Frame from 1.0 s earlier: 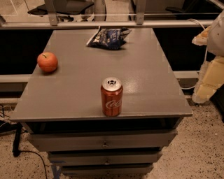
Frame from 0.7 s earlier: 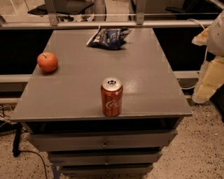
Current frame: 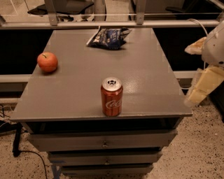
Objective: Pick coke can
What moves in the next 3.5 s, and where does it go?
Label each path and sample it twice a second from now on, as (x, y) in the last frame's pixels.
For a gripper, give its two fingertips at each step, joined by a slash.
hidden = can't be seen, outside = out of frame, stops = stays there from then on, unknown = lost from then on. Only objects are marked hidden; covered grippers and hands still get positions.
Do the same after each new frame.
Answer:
red coke can: (112, 97) (112, 97) (112, 97) (112, 97) (112, 97) (112, 97) (114, 95) (116, 93)
robot gripper: (185, 50)/(187, 104) (164, 64)/(164, 109) (142, 68)/(141, 111) (123, 72)/(121, 112) (112, 78)/(110, 115) (104, 85)/(101, 112) (105, 87)/(102, 105) (107, 86)/(104, 101)

